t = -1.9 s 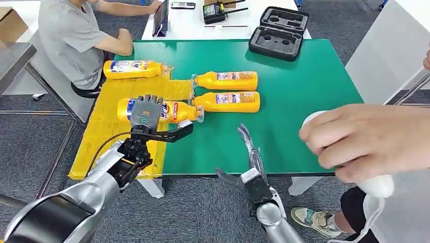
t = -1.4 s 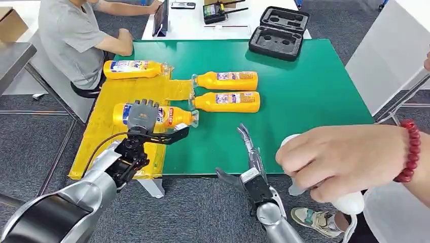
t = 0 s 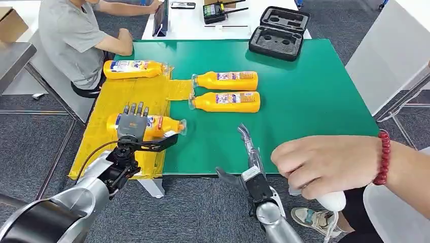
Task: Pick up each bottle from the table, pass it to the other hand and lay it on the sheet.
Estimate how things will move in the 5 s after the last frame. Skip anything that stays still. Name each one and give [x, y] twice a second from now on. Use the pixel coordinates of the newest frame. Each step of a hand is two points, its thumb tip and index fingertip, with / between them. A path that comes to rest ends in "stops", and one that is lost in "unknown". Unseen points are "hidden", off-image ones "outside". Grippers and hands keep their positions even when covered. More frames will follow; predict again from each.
orange juice bottle: [145, 125] [146, 124] [145, 124] [142, 118] [137, 107] [135, 98] [134, 88] [132, 83] stops
orange juice bottle: [226, 102] [226, 102] [226, 102] [226, 102] [225, 105] [221, 122] [218, 138] [216, 148] stops
left robot hand: [148, 136]/[147, 107] [148, 136]/[147, 107] [168, 141]/[168, 108] [186, 154]/[180, 117] [198, 167]/[180, 128] [201, 169]/[181, 130] [204, 172]/[181, 131] [207, 173]/[183, 132] [210, 174]/[185, 132] [212, 174]/[188, 132] [214, 173]/[191, 132]
right robot hand: [217, 168]/[239, 126] [216, 168]/[240, 126] [224, 169]/[250, 128] [234, 167]/[263, 129] [242, 165]/[273, 130] [236, 172]/[262, 136] [230, 180]/[252, 142] [229, 182]/[247, 143] [237, 176]/[252, 136] [244, 169]/[256, 130] [243, 169]/[252, 130]
seated person's right hand: [121, 30]/[128, 34] [121, 30]/[128, 34] [118, 23]/[123, 27] [120, 53]/[119, 60] [129, 101]/[121, 112] [151, 113]/[140, 126] [173, 125]/[159, 139] [176, 116]/[165, 130] [152, 77]/[151, 88] [128, 37]/[137, 45] [121, 30]/[130, 35]
standing person's right hand: outside outside outside outside outside outside outside outside outside [425, 52]/[426, 63] [428, 43]/[428, 50]

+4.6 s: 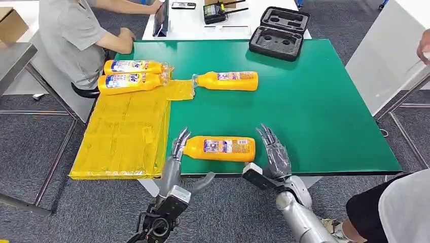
left robot hand: [213, 174]/[189, 132] [214, 173]/[191, 132] [216, 175]/[194, 132] [219, 175]/[198, 132] [221, 176]/[201, 132] [222, 175]/[203, 131] [223, 175]/[203, 131] [223, 175]/[203, 132] [224, 175]/[203, 132] [220, 169]/[196, 128] [205, 161]/[174, 124]
right robot hand: [246, 168]/[257, 128] [243, 169]/[251, 130] [236, 171]/[241, 131] [233, 167]/[236, 130] [230, 163]/[231, 128] [228, 161]/[227, 128] [227, 161]/[228, 129] [228, 160]/[230, 131] [229, 159]/[229, 134] [233, 160]/[231, 137] [233, 158]/[234, 133]
standing person's right hand: [425, 52]/[426, 63] [429, 40]/[428, 47] outside outside outside [408, 77]/[402, 67] [401, 77]/[397, 65] [403, 82]/[393, 71] [416, 85]/[393, 82] [426, 61]/[397, 66] outside

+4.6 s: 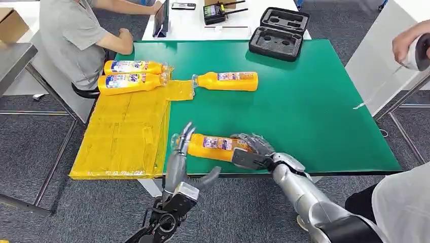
orange juice bottle: [214, 147] [216, 138] [217, 128] [225, 122] [231, 122] [221, 125] [215, 135] [211, 143] stops
left robot hand: [219, 168]/[193, 127] [202, 160]/[169, 123] [185, 152]/[145, 119] [181, 146]/[139, 114] [194, 148]/[162, 114] [202, 154]/[178, 119] [204, 155]/[181, 123] [206, 155]/[183, 126] [208, 155]/[185, 127] [213, 156]/[191, 131] [216, 159]/[195, 136]
right robot hand: [234, 160]/[231, 137] [232, 158]/[235, 133] [231, 155]/[239, 128] [235, 153]/[248, 125] [240, 154]/[255, 125] [234, 159]/[246, 127] [229, 166]/[240, 135] [226, 173]/[234, 142] [226, 173]/[234, 142] [225, 173]/[234, 142] [223, 173]/[230, 142]
standing person's right hand: [428, 55]/[398, 61] outside outside outside outside outside outside outside outside outside [429, 81]/[429, 87]

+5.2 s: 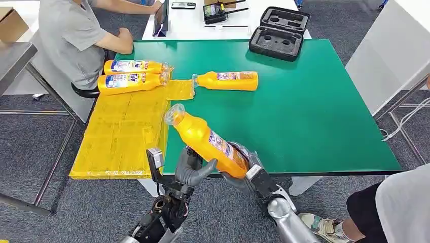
orange juice bottle: [208, 143] [208, 143] [211, 144] [213, 144] [191, 125] [189, 121] [163, 106] [159, 114] [155, 124] [152, 129] [151, 133]
white barcode scanner: hidden hidden hidden hidden hidden hidden [415, 175] [377, 191] [349, 197] [339, 195] [332, 191]
left robot hand: [216, 160]/[195, 137] [214, 156]/[196, 140] [216, 158]/[198, 140] [219, 160]/[200, 140] [200, 141]/[177, 114] [190, 138]/[185, 106] [169, 121]/[163, 92] [166, 126]/[162, 99] [162, 135]/[162, 108] [160, 139]/[161, 114] [160, 143]/[161, 118]
right robot hand: [222, 173]/[229, 142] [221, 174]/[230, 143] [220, 177]/[229, 140] [219, 180]/[228, 138] [218, 179]/[229, 136] [216, 177]/[229, 136] [214, 175]/[226, 132] [213, 176]/[225, 133] [212, 176]/[223, 135] stops
standing person's left hand: outside outside outside outside outside outside [411, 156]/[381, 155] [370, 162]/[342, 167] [341, 164]/[315, 175] [330, 162]/[306, 174] [322, 160]/[299, 171]
standing person's right hand: [429, 81]/[429, 87] [429, 78]/[428, 88] [427, 76]/[427, 89] [426, 75]/[426, 89] [426, 72]/[426, 86] [424, 69]/[424, 84] [423, 67]/[424, 83] [422, 68]/[423, 84] [422, 69]/[424, 85] [421, 71]/[422, 86] [420, 73]/[420, 86]

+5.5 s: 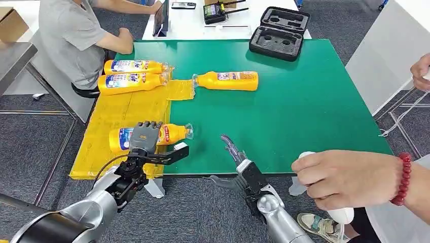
orange juice bottle: [150, 137] [150, 134] [150, 132] [150, 132] [150, 132] [143, 125] [130, 110] [124, 102] stops
orange juice bottle: [226, 81] [226, 81] [226, 81] [226, 81] [226, 81] [226, 81] [226, 81] [224, 91] [216, 134] [216, 138] [215, 142]
left robot hand: [159, 147]/[161, 123] [160, 146]/[164, 115] [166, 144]/[167, 109] [190, 145]/[169, 105] [199, 147]/[169, 106] [199, 152]/[168, 113] [199, 155]/[168, 117] [200, 155]/[170, 117] [202, 157]/[173, 118] stops
right robot hand: [209, 177]/[222, 137] [210, 178]/[222, 138] [213, 178]/[225, 138] [219, 176]/[233, 136] [231, 161]/[263, 121] [245, 153]/[297, 114] [249, 154]/[305, 117] [250, 153]/[305, 115] [260, 150]/[315, 117] [253, 152]/[298, 119] [247, 154]/[280, 121]
seated person's right hand: [121, 30]/[129, 34] [121, 30]/[129, 34] [120, 28]/[128, 33] [117, 22]/[126, 26] [134, 72]/[132, 79] [133, 109]/[126, 118] [127, 87]/[127, 97] [197, 80]/[192, 91] [188, 117]/[180, 130] [161, 87]/[159, 96] [134, 56]/[139, 62]
standing person's right hand: [418, 75]/[417, 87] [421, 71]/[421, 84] [423, 67]/[425, 82] outside outside outside outside outside outside outside outside

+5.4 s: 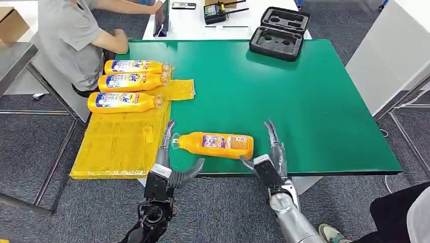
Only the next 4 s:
left robot hand: [203, 159]/[173, 121] [205, 157]/[176, 117] [207, 154]/[178, 114] [208, 152]/[179, 112] [208, 152]/[179, 112] [209, 152]/[180, 112] [209, 152]/[180, 112] [210, 152]/[181, 111] [211, 152]/[182, 110]
right robot hand: [241, 156]/[266, 122] [241, 160]/[257, 125] [241, 163]/[247, 128] [240, 165]/[241, 130] [239, 165]/[238, 132] [238, 164]/[239, 129] [237, 162]/[240, 126] [236, 160]/[241, 129] [236, 157]/[241, 132]

